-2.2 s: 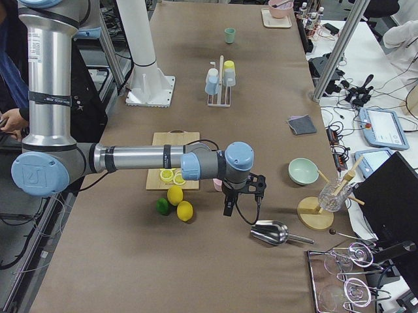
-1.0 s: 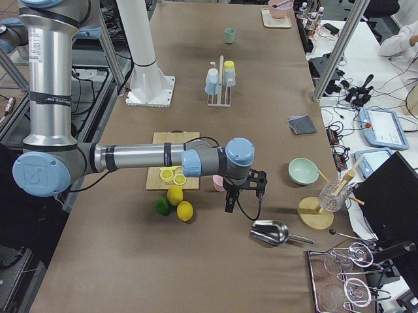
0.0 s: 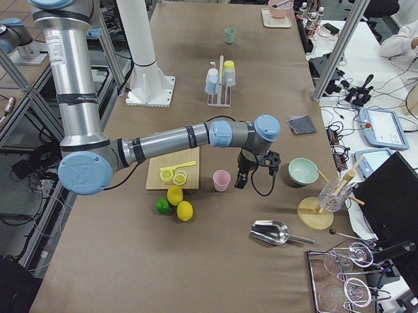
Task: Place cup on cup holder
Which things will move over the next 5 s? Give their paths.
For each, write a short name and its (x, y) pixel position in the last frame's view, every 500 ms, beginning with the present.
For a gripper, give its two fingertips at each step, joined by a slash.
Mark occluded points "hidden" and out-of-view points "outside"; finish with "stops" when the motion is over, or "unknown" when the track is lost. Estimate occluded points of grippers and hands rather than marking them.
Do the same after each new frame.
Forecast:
robot's left gripper: outside outside (247, 3)/(247, 9) (249, 13)/(247, 19) (246, 21)/(244, 27) (239, 27)/(237, 33) (237, 29)/(236, 35) (235, 33)/(234, 39) (233, 34)/(232, 41) stops
robot's right gripper: (240, 169)/(237, 187) (239, 163)/(237, 180) (241, 162)/(243, 180) (243, 166)/(246, 183) (243, 167)/(245, 184) (239, 168)/(241, 185) (233, 170)/(235, 187) (228, 172)/(229, 188) (223, 175)/(225, 191) (220, 176)/(221, 193) (217, 178)/(218, 193)

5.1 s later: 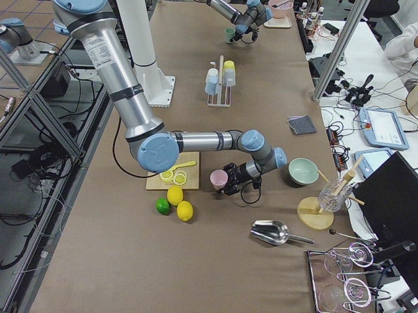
pink cup: (219, 180) (221, 179) (224, 174) (231, 160) (236, 145) (239, 129) (242, 113) (246, 99) (247, 92) (246, 90) (244, 87)
green cup: (229, 35) (229, 35) (230, 33) (231, 27) (233, 20) (237, 12) (240, 7) stops
robot's left gripper: (232, 35)/(230, 41) (230, 35)/(229, 41) (229, 36)/(228, 40) (228, 30)/(227, 34) (235, 21)/(234, 25) (242, 11)/(239, 16) (245, 8)/(242, 12) stops
robot's right gripper: (217, 178)/(218, 193) (216, 179)/(217, 191) (224, 177)/(225, 190) (234, 164)/(235, 177) (237, 139)/(238, 152) (239, 120)/(242, 133) (244, 104)/(246, 118) (250, 88)/(252, 100) (250, 76)/(255, 86) (243, 82)/(252, 87) (237, 85)/(248, 86)

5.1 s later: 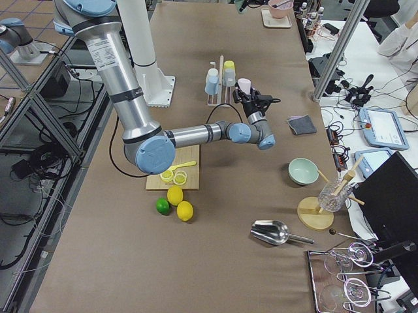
pink cup: (244, 87) (243, 79) (243, 71) (240, 69) (234, 69) (231, 70) (229, 72) (228, 76) (228, 81) (228, 85) (228, 85)
robot's right gripper: (237, 84)/(248, 84) (236, 75)/(247, 74) (236, 69)/(246, 67) (233, 67)/(243, 64) (227, 67)/(238, 65) (224, 68)/(234, 65) (221, 70)/(231, 67) (221, 71)/(233, 67) (226, 71)/(240, 67) (231, 74)/(244, 73) (238, 80)/(246, 87)

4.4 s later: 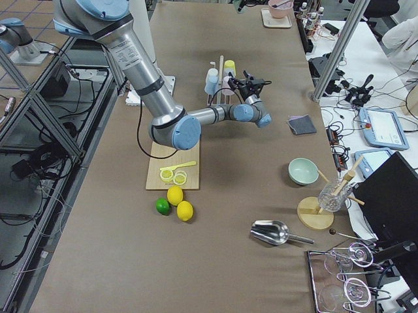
green cup: (239, 6) (243, 9) (245, 13) (244, 19) (242, 24) (234, 30) (225, 35) (219, 41) (218, 47) (216, 52) (214, 54)
robot's left gripper: (243, 6)/(239, 11) (247, 7)/(241, 11) (252, 14)/(246, 19) (254, 16)/(248, 19) (251, 23)/(244, 24) (242, 29)/(234, 30) (234, 32)/(225, 35) (225, 36)/(217, 40) (223, 44)/(215, 48) (223, 49)/(215, 53) (220, 52)/(212, 56)
robot's right gripper: (230, 73)/(244, 72) (237, 79)/(246, 84) (246, 86)/(246, 98) (246, 93)/(242, 111) (238, 111)/(235, 129) (235, 137)/(238, 156) (237, 162)/(244, 179) (229, 178)/(232, 197) (225, 193)/(224, 213) (223, 202)/(218, 222) (225, 203)/(219, 223)

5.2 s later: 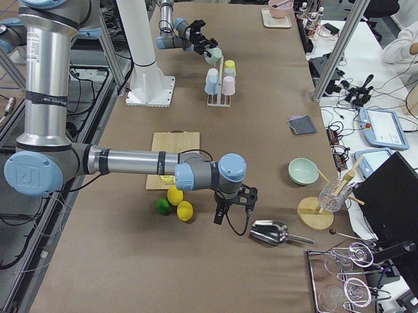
green cup: (213, 55) (213, 56) (212, 57) (212, 58) (212, 62) (212, 66) stops
robot's left gripper: (220, 53)/(212, 57) (220, 53)/(212, 57) (220, 54)/(212, 58) (219, 55)/(211, 59) (218, 55)/(210, 59) (218, 54)/(207, 59) (220, 51)/(209, 56) (233, 36)/(222, 43) (260, 29)/(249, 39) (267, 20)/(259, 28) (248, 14)/(243, 22)

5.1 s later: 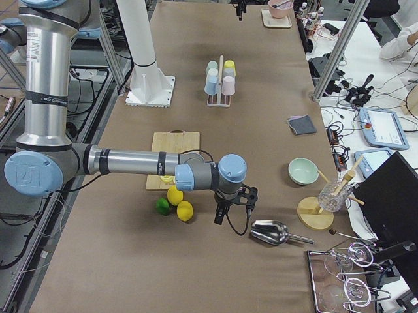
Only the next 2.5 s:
robot's left gripper: (244, 13)/(241, 20) (229, 5)/(230, 12) outside/(227, 4) outside stops

